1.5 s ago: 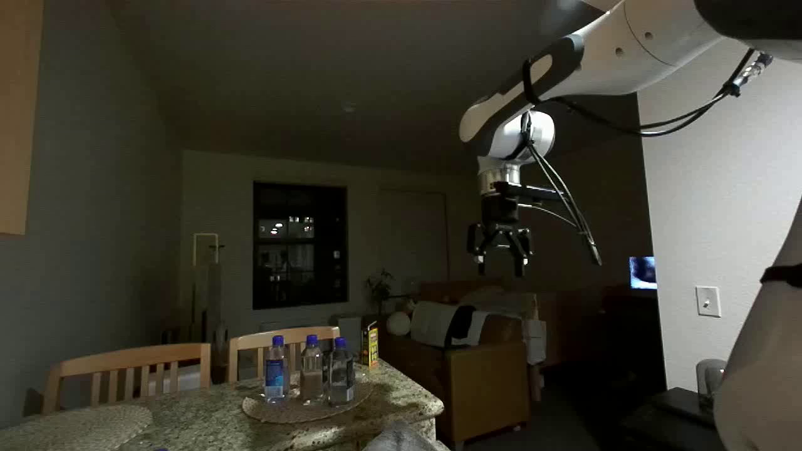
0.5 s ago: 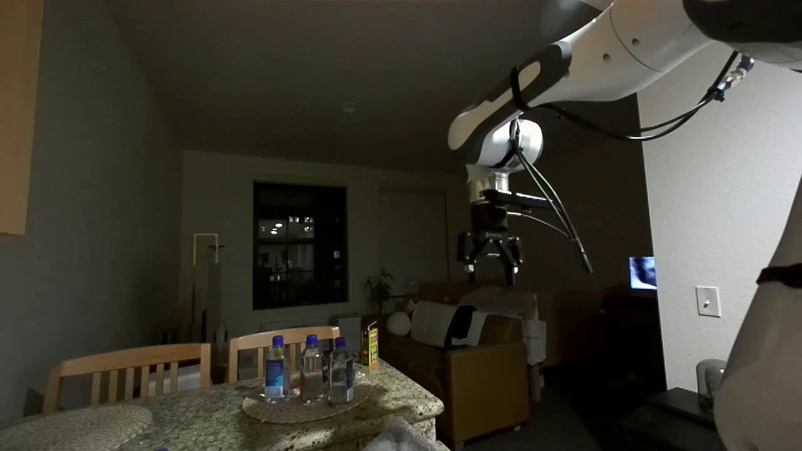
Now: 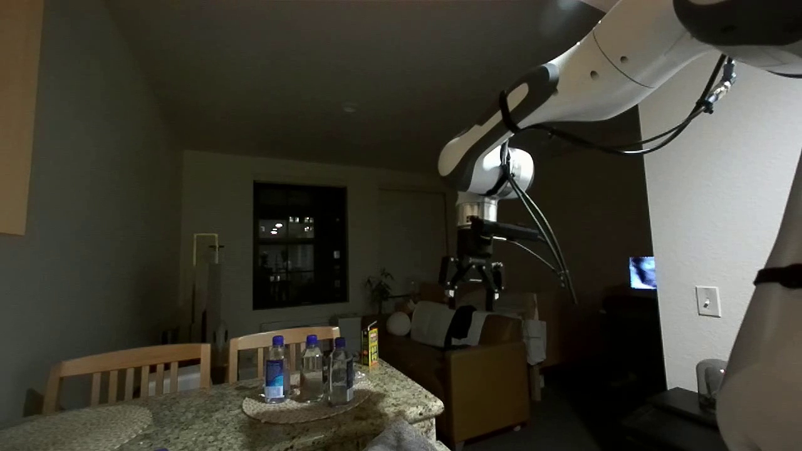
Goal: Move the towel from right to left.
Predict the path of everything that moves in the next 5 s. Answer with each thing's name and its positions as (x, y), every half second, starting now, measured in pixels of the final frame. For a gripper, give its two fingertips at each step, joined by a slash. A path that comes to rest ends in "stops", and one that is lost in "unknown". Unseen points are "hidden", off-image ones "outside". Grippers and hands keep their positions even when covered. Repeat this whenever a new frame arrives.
gripper: (490, 311)/(455, 310) (478, 333)/(443, 334) (475, 333)/(440, 333) (441, 332)/(406, 329) (430, 347)/(395, 345) (422, 363)/(388, 362) (423, 367)/(389, 368) (423, 390)/(389, 395) (416, 412)/(381, 420) (414, 428)/(381, 437) (405, 445)/(388, 450)

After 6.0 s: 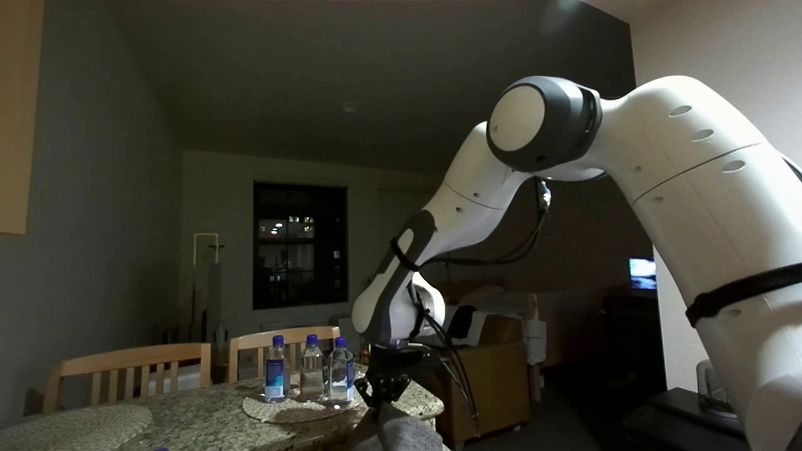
gray towel: (395, 435) (373, 421) (345, 410) hidden hidden hidden hidden hidden hidden hidden hidden
gripper: (380, 419)/(376, 419) (360, 389)/(356, 389) (335, 367)/(330, 368) (300, 385)/(293, 386) (241, 432)/(233, 433) outside outside outside outside outside outside

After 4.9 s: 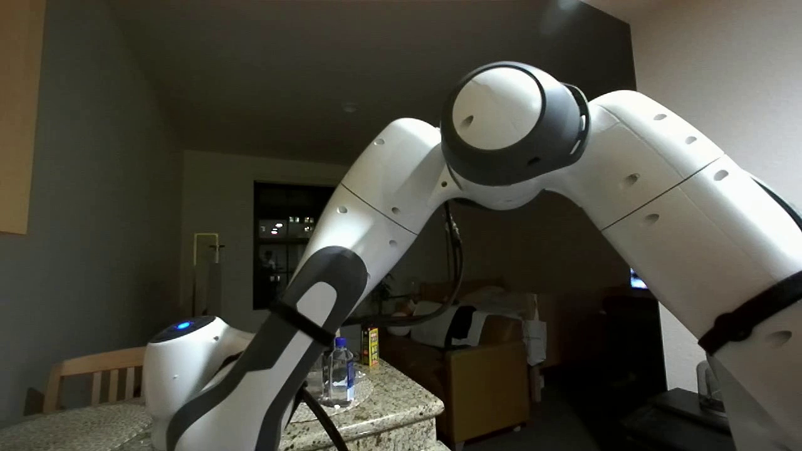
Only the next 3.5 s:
gripper: outside outside outside outside outside (262, 445)/outside (251, 428)/(176, 450) (251, 430)/outside

